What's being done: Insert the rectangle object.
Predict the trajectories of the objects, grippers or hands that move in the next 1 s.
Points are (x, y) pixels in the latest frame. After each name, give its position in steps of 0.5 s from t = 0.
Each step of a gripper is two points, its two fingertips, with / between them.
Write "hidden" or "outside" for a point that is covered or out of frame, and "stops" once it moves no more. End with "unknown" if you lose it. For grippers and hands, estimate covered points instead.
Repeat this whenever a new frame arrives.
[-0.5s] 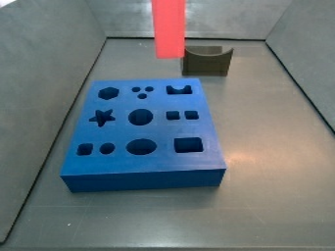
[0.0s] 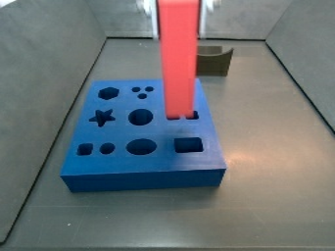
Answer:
red rectangular block: (179, 58) (192, 86) (192, 95)
robot gripper: (157, 39)/(201, 38) (169, 72)/(217, 70) (171, 82)/(216, 80)

